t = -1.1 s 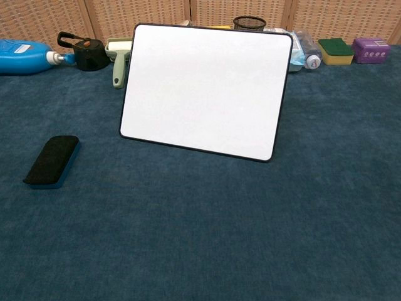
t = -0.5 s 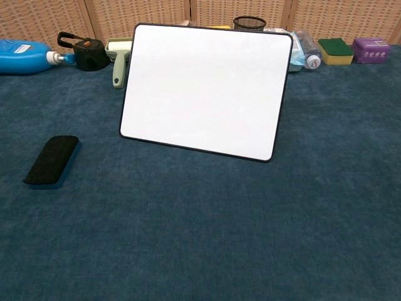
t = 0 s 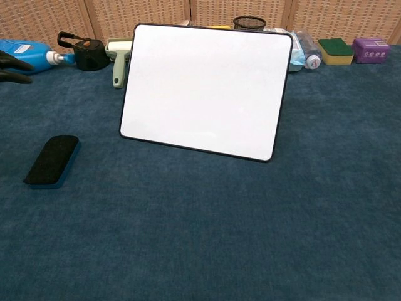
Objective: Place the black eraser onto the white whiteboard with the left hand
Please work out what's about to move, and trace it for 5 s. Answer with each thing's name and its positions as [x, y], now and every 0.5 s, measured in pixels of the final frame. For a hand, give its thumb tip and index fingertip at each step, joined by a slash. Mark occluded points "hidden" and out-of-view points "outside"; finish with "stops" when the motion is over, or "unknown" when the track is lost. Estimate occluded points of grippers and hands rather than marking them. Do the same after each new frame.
black and blue eraser: [53, 162] [53, 162] [53, 162] [54, 162] [61, 149] [91, 115] [148, 77] [175, 71] stops
silver and black robot hand: [0, 107]/[31, 81] [17, 159]/[80, 132] [26, 177]/[92, 155] [32, 179]/[81, 163] [41, 167]/[76, 153] [74, 134]/[106, 124] [133, 96]/[165, 90] [162, 92]/[194, 86] [159, 87]/[210, 82] [147, 82]/[222, 65] [105, 76]/[177, 24]

